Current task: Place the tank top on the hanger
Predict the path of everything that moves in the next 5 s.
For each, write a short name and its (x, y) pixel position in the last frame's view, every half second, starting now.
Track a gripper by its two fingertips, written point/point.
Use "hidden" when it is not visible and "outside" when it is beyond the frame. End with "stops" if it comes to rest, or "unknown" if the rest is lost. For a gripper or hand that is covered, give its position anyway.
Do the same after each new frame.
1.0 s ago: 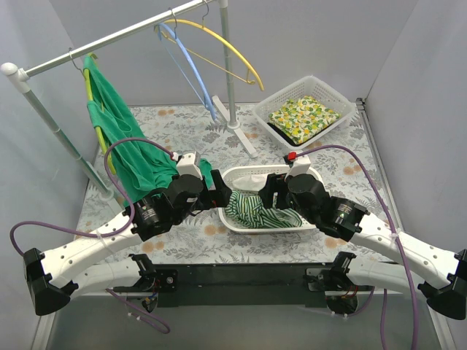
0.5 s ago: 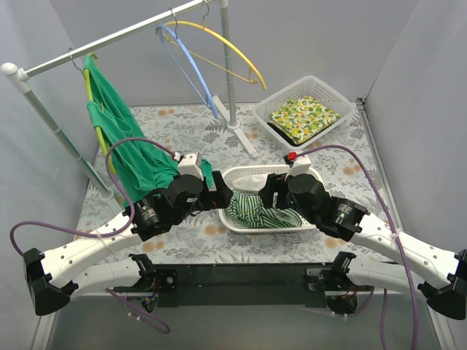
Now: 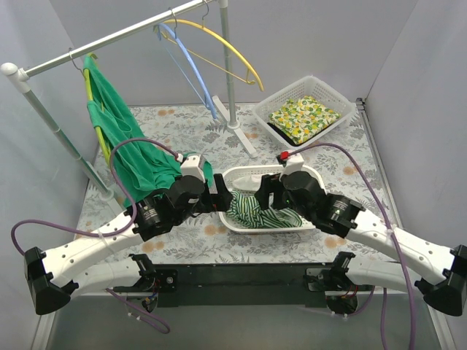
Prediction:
green and white striped tank top: (261, 211) (261, 211) (278, 211) (313, 214) (328, 216) (337, 216) (339, 216) (339, 215) (335, 183) (330, 139) (235, 178)
white oval perforated basket: (271, 199) (271, 199) (289, 199) (329, 202) (346, 203) (357, 205) stops
white garment: (263, 187) (263, 187) (281, 186) (324, 190) (343, 191) (352, 194) (355, 195) (355, 195) (344, 194) (328, 194) (328, 194)
robot's left gripper: (205, 195)/(231, 195) (175, 166)/(202, 159) (180, 168)/(209, 163) (182, 172)/(210, 167) (191, 174)/(219, 170) (193, 174)/(220, 170) (192, 175)/(219, 171) (193, 178)/(219, 175) (192, 177)/(218, 174) (192, 173)/(219, 170) (179, 170)/(205, 164)
robot's right gripper: (255, 194)/(275, 189) (197, 204)/(211, 194) (191, 204)/(206, 196) (238, 206)/(255, 200) (260, 192)/(278, 189) (277, 190)/(295, 189) (302, 184)/(321, 189) (323, 205)/(338, 211) (342, 153)/(342, 153) (343, 100)/(343, 100) (257, 137)/(257, 137)

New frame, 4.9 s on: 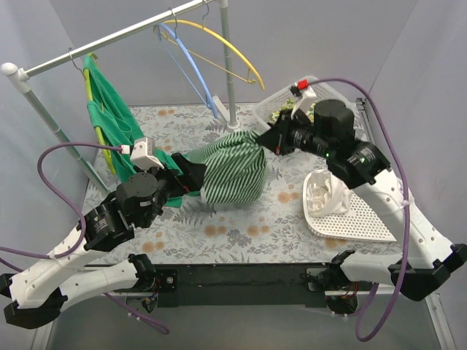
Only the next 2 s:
green and white striped tank top: (229, 169) (255, 208) (258, 212) stops
robot's left gripper: (178, 170)/(205, 164) (184, 184)/(211, 179) (207, 221)/(227, 221) (212, 230)/(230, 230) (222, 218)/(232, 217)
robot's right gripper: (258, 137)/(258, 137) (276, 198)/(289, 197) (247, 245)/(256, 236) (234, 250)/(244, 240) (220, 255)/(231, 244)

